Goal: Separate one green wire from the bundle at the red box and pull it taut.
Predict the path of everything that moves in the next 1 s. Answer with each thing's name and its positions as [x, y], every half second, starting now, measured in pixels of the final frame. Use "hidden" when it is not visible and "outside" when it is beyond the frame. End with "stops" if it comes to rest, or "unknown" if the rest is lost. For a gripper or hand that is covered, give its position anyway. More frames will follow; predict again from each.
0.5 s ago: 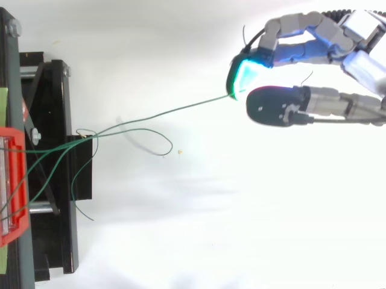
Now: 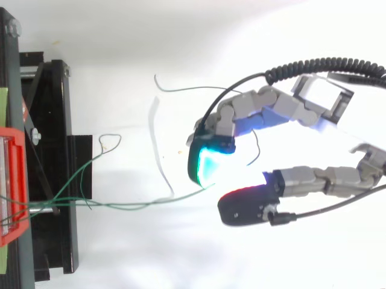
long green wire: [170, 200] [167, 212] [168, 215]
robot's hand: [230, 176] [232, 197] [233, 198]

